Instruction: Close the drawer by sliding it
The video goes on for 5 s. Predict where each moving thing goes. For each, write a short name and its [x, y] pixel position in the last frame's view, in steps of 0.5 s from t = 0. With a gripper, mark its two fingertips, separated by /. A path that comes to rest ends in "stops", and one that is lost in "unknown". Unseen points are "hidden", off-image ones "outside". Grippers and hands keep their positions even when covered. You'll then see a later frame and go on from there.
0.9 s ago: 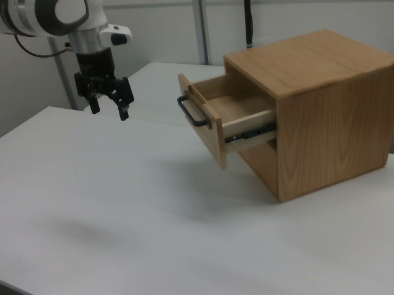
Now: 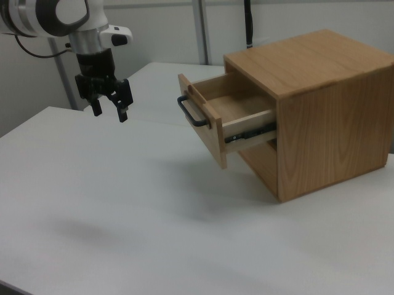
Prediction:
wooden drawer with black handle: [233, 113] [233, 113] [233, 113] [233, 113] [233, 113] [233, 113] [239, 112] [250, 109] [267, 104] [274, 102] [276, 101]
gripper: [125, 121]/[101, 116] [115, 123]/[113, 123] [115, 124]/[114, 124] [128, 124]/[128, 123] [151, 125]/[151, 125] [173, 128]/[173, 128] [190, 128]/[189, 128] [210, 115]/[209, 115] [235, 110]/[234, 110] [244, 106]/[243, 106] [234, 107]/[233, 107]

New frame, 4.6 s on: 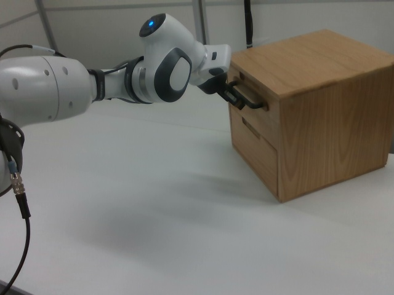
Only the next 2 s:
gripper: [244, 106]/[243, 106] [219, 111]/[219, 111] [159, 117]/[159, 117] [114, 124]/[113, 124] [123, 126]/[105, 122]

